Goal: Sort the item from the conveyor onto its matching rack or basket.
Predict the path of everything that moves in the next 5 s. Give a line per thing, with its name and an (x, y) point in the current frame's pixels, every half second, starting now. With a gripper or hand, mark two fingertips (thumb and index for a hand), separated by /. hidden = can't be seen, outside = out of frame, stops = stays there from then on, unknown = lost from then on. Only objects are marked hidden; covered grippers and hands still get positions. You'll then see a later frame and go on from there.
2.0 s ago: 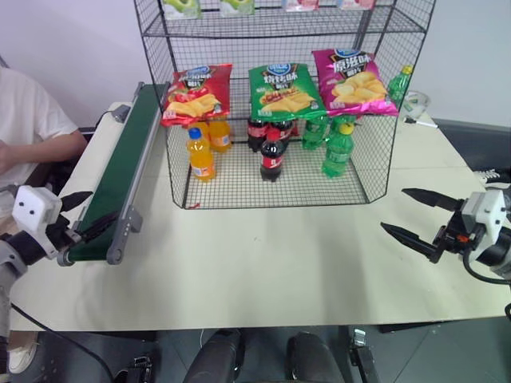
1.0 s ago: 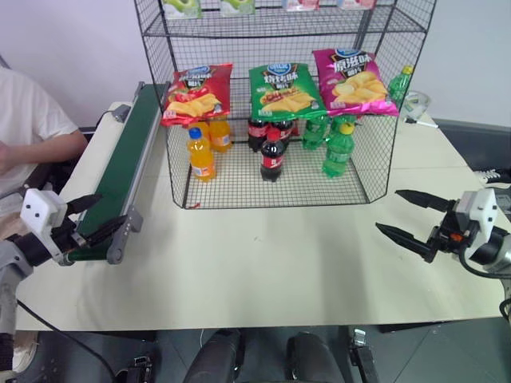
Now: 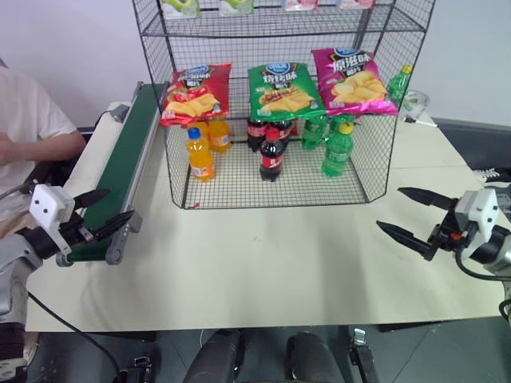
red chip bag: (197, 94) (197, 93) (64, 86) (126, 64) (144, 97) (134, 111) (124, 128) (116, 146) (109, 168) (97, 194) (84, 223)
left gripper: (110, 190)/(134, 211) (110, 190)/(134, 211) (110, 190)/(134, 211) (112, 190)/(137, 211) (113, 198)/(137, 218) (111, 205)/(136, 227) (93, 205)/(121, 230) (57, 221)/(85, 247) (41, 240)/(64, 264) (45, 235)/(68, 260) (41, 231)/(66, 258)
right gripper: (398, 188)/(376, 221) (396, 190)/(375, 222) (395, 188)/(374, 221) (388, 186)/(368, 219) (384, 187)/(364, 219) (377, 184)/(358, 216) (366, 186)/(349, 219) (336, 198)/(326, 233) (301, 212)/(298, 251) (294, 212)/(292, 250) (295, 211)/(292, 249)
hand on the right: outside (185, 97)/(200, 125) (22, 34)/(32, 59) (126, 62)/(130, 73) (110, 120)/(115, 131) (32, 182)/(37, 189) (35, 176)/(42, 184) (39, 174)/(47, 181) stops

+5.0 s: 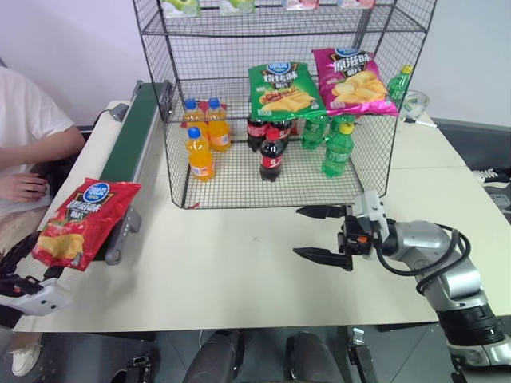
red chip bag: (84, 223) (78, 232) (96, 198) (150, 144) (190, 106) (192, 99) (193, 92) (197, 89) (197, 89) (197, 89) (201, 93)
left gripper: (41, 231)/(66, 258) (67, 237)/(69, 243) (83, 196)/(85, 203) (139, 141)/(141, 149) (179, 104)/(180, 111) (185, 95)/(188, 102) (191, 87)/(195, 93) (193, 81)/(201, 88) (188, 75)/(205, 89) (184, 69)/(209, 89) (190, 85)/(219, 110)
right gripper: (295, 211)/(292, 249) (302, 207)/(297, 244) (328, 176)/(310, 208) (336, 160)/(306, 187) (336, 149)/(299, 174) (328, 146)/(291, 172) (321, 144)/(284, 170) (316, 144)/(279, 170) (314, 146)/(278, 173) stops

